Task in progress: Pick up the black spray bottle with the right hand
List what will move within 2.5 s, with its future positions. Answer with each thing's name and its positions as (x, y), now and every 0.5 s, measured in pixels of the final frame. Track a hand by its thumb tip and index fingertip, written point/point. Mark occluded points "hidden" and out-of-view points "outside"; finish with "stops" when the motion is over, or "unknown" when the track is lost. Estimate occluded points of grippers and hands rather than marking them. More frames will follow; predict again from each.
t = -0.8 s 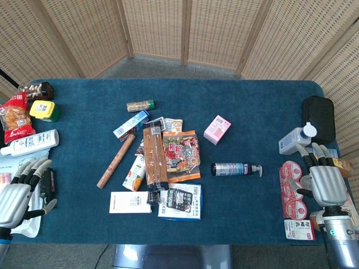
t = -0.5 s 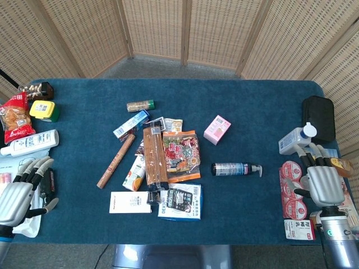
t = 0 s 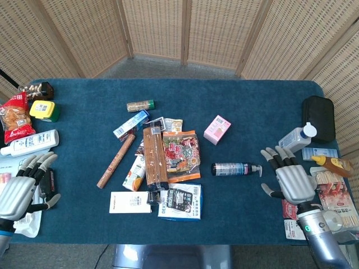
left robot hand: (59, 195)/(57, 155) (56, 195)/(52, 156) (53, 197)/(48, 157) (50, 198)/(45, 159) (48, 200)/(43, 161) (52, 199)/(47, 160)
right robot hand: (263, 184)/(261, 151) (236, 183)/(231, 152) (231, 183)/(225, 154) (233, 182)/(225, 155) (234, 178)/(232, 160) (231, 171)/(228, 152)

